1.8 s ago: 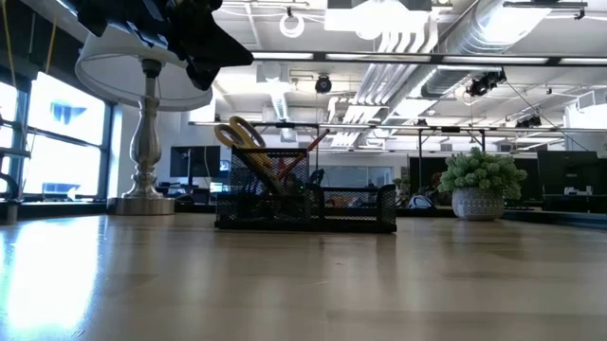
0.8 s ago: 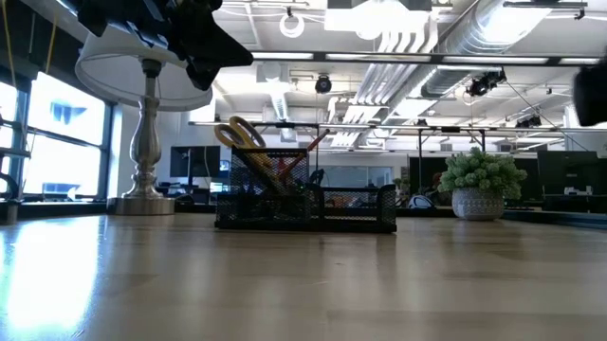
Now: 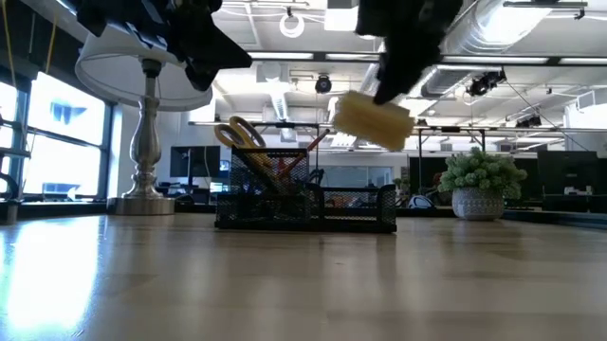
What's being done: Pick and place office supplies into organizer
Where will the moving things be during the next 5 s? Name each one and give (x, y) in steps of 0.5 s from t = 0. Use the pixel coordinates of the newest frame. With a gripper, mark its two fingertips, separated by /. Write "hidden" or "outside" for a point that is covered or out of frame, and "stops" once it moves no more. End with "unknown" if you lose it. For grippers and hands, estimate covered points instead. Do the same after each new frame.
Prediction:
yellow sticky note pad: (373, 121) (356, 152) (344, 180) (347, 198) (348, 204) (348, 205) (350, 217) stops
robot's left gripper: (252, 61)/(252, 61) (248, 69)/(248, 69) (246, 70)/(246, 70) (246, 70)/(246, 70) (246, 70)/(246, 70) (246, 71)/(246, 70) (246, 71)/(246, 71) (246, 71)/(246, 71) (246, 68)/(246, 68) (203, 0)/outside outside
robot's right gripper: (381, 103)/(381, 103) (347, 145)/(347, 145) (345, 162)/(345, 162) (345, 178)/(345, 179) (345, 189)/(345, 189) (345, 190)/(345, 190) (346, 190)/(345, 190) (351, 188)/(349, 190) (363, 107)/(361, 113) (375, 71)/(372, 77) (406, 84)/(403, 93)

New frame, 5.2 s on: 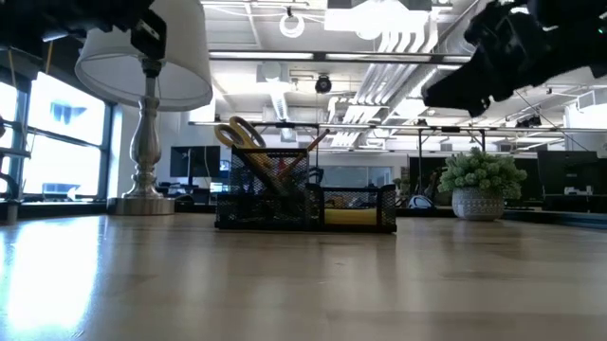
robot's left gripper: outside (158, 4)/(158, 4) outside (124, 13)/(124, 13) (126, 32)/(125, 32) (137, 60)/(137, 60) stops
robot's right gripper: (424, 93)/(421, 102) (447, 81)/(444, 90) (457, 90)/(453, 96) (461, 80)/(455, 87) (460, 86)/(453, 93) (462, 103)/(456, 108) (461, 105)/(455, 110) (468, 103)/(462, 108) (474, 90)/(467, 96) stops

